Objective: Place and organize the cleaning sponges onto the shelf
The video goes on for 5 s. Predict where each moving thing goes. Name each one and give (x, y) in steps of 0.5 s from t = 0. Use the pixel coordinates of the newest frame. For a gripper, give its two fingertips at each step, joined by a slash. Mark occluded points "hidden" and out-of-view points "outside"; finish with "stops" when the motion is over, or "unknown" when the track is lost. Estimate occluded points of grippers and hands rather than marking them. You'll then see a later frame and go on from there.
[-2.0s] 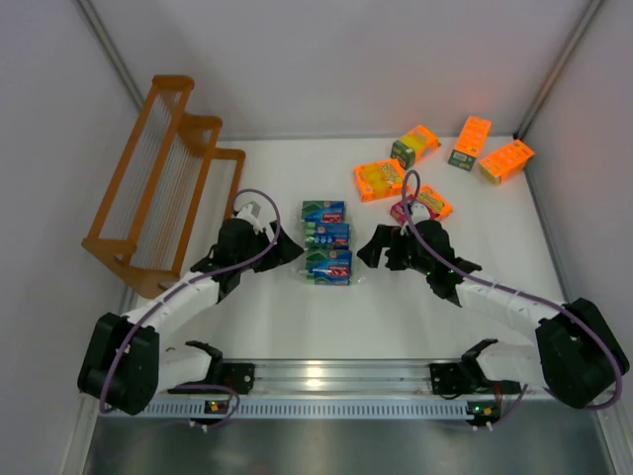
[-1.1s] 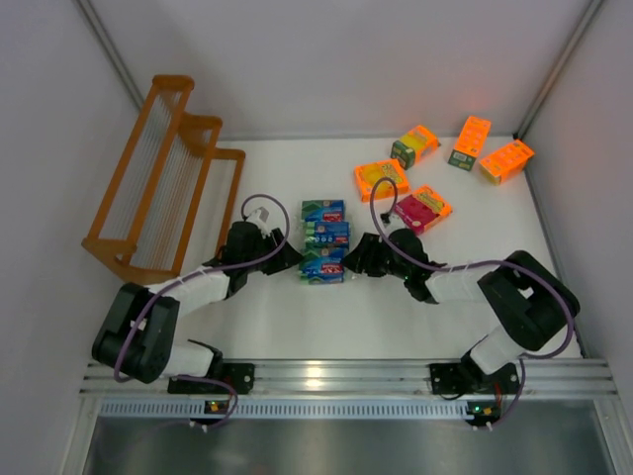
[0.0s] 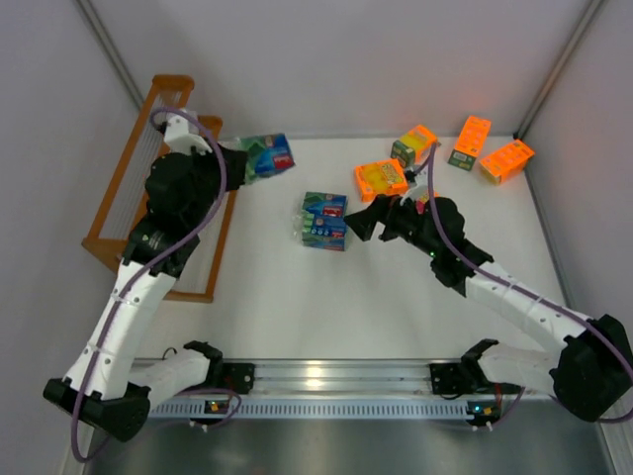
blue-green sponge pack: (265, 156) (164, 121) (133, 129) (150, 113) (157, 95) stops
robot's left gripper: (244, 152)/(244, 152) (116, 118)/(116, 118) (111, 122)/(111, 122) (131, 126)/(131, 126) (142, 107)/(142, 107) (139, 118)/(143, 89) (197, 103)/(223, 82) (293, 226)/(319, 217) (274, 228)/(292, 216) (287, 226)/(303, 216) (289, 226)/(304, 217)
robot's right gripper: (346, 217)/(370, 212) (342, 217)/(367, 213) (340, 203)/(364, 201) (343, 197)/(367, 198) (346, 189)/(369, 193) (349, 187)/(370, 191) (369, 187)/(392, 191) (382, 223)/(406, 228) (366, 227)/(388, 231) (355, 226)/(376, 236) (343, 218)/(364, 227)

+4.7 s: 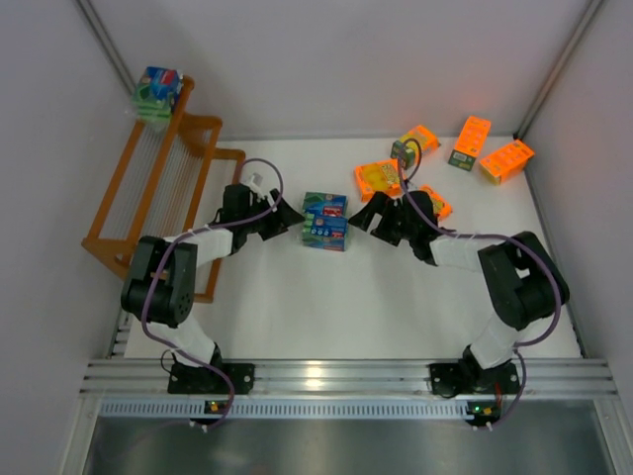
blue-green sponge pack: (323, 232) (323, 232) (323, 232) (301, 184) (209, 145) (133, 161) (130, 162) (136, 145) (139, 139) stops
robot's left gripper: (288, 228)/(304, 218) (289, 227)/(302, 218) (304, 221)/(306, 220) (292, 180)/(292, 180) (160, 108)/(160, 108) (97, 158)/(97, 158) (108, 186)/(108, 186) (116, 163)/(116, 163) (120, 151)/(120, 151) (98, 173)/(108, 137) (275, 129)/(302, 122)
robot's right gripper: (349, 221)/(370, 231) (344, 220)/(365, 228) (348, 220)/(371, 226) (359, 209)/(383, 214) (367, 206)/(392, 209) (377, 200)/(401, 205) (376, 201)/(399, 206) (376, 203)/(399, 208) (375, 205)/(397, 212) (372, 207)/(394, 213) (379, 198)/(402, 205)

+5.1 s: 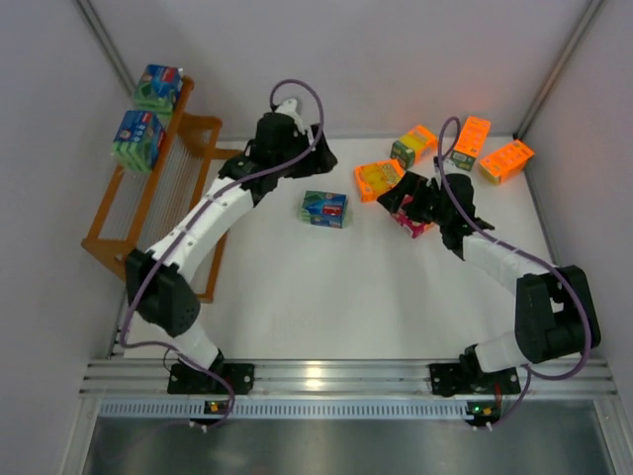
blue-green sponge pack: (324, 209) (324, 209) (323, 209) (316, 207) (225, 198) (100, 185) (96, 188) (115, 184) (111, 186) (108, 188) (103, 191)
robot's left gripper: (309, 164)/(334, 159) (285, 195)/(303, 185) (298, 203)/(311, 196) (306, 197)/(306, 197) (228, 143)/(228, 143) (76, 184)/(76, 184) (93, 190)/(93, 190) (110, 175)/(110, 175) (92, 194)/(92, 194) (81, 199)/(81, 199) (87, 195)/(87, 195)
robot's right gripper: (380, 198)/(403, 205) (379, 202)/(401, 210) (375, 194)/(397, 202) (375, 194)/(397, 204) (379, 195)/(401, 203) (381, 202)/(404, 210) (379, 207)/(401, 215) (377, 204)/(399, 213) (375, 207)/(395, 217) stops

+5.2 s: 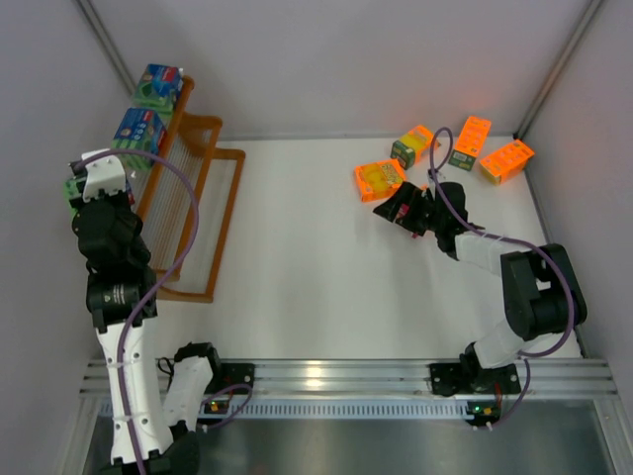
blue-green sponge pack: (101, 192) (112, 182) (114, 185) (113, 194) stops
robot's left gripper: (94, 191)/(94, 191) (112, 202)/(112, 202) (96, 210)/(120, 204) (34, 177)/(93, 158) (123, 136)/(167, 135) (116, 125)/(158, 129) (128, 129)/(158, 135) (128, 127)/(158, 136) (99, 90)/(149, 97) (254, 96)/(288, 99) (326, 220)/(353, 217)
robot's right gripper: (376, 210)/(396, 220) (376, 212)/(397, 222) (377, 212)/(397, 222) (376, 213)/(396, 222) (375, 209)/(396, 218) (374, 205)/(395, 215) (373, 207)/(394, 216) (372, 205)/(392, 216) (373, 201)/(393, 211) (447, 153)/(474, 167) (434, 192)/(461, 194)

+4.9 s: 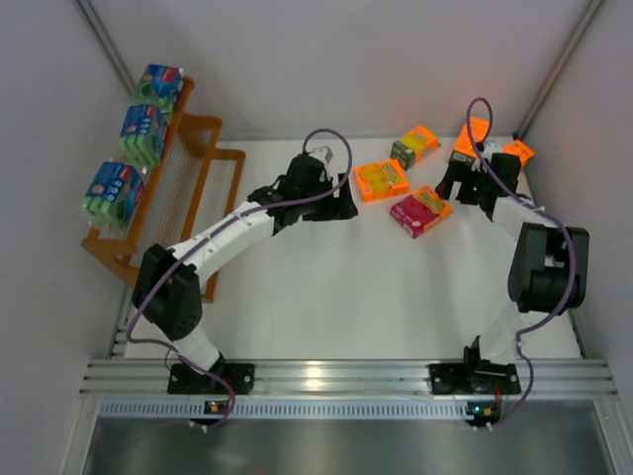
pink and orange sponge box: (421, 211) (421, 211) (396, 232) (371, 253) (334, 265) (324, 271) (324, 271) (324, 270) (324, 269) (321, 268) (293, 237)
robot's left gripper: (329, 213)/(356, 211) (321, 235)/(347, 230) (324, 230)/(349, 226) (296, 227)/(323, 222) (266, 246)/(294, 239) (273, 247)/(300, 243) (326, 266)/(358, 275) (328, 264)/(360, 275) (321, 267)/(348, 278) (323, 269)/(340, 275) (299, 235)/(314, 240)
robot's right gripper: (436, 189)/(463, 192) (426, 197)/(450, 196) (414, 212)/(436, 213) (371, 246)/(391, 256) (329, 263)/(347, 280) (343, 250)/(367, 271) (432, 230)/(458, 250) (418, 250)/(446, 265) (417, 256)/(444, 270) (416, 255)/(443, 269) (412, 253)/(439, 267)

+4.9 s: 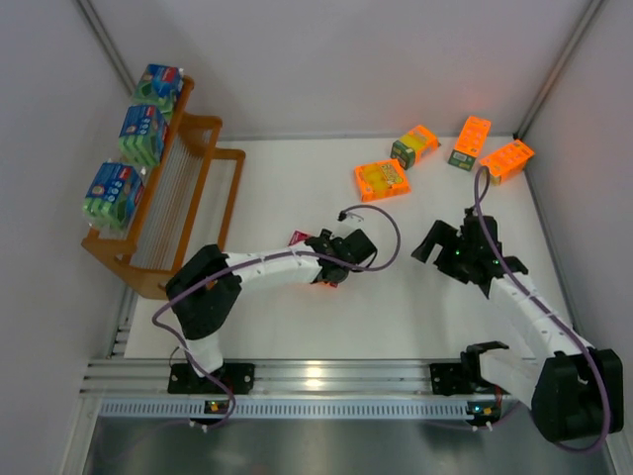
pink and orange sponge box: (314, 258) (236, 178) (215, 153) (202, 134) (199, 131) (198, 137) stops
orange box with yellow sponge: (382, 180) (382, 180) (382, 180) (382, 180) (382, 180) (382, 180) (382, 180) (382, 180) (382, 180) (379, 185) (362, 224)
robot's left gripper: (316, 258)/(332, 264) (245, 183)/(260, 187) (223, 151)/(238, 159) (206, 135)/(222, 144) (199, 140)/(215, 147) (189, 134)/(214, 144) (203, 133)/(234, 141) (299, 153)/(331, 157) (298, 211)/(328, 211) (297, 217)/(326, 216) (290, 223)/(320, 220)
robot's right gripper: (414, 254)/(440, 268) (406, 250)/(430, 266) (400, 242)/(423, 258) (392, 235)/(413, 252) (389, 227)/(410, 244) (389, 227)/(409, 244) (387, 229)/(408, 245) (410, 160)/(435, 169) (384, 166)/(412, 168) (378, 170)/(403, 171) (369, 208)/(391, 211)

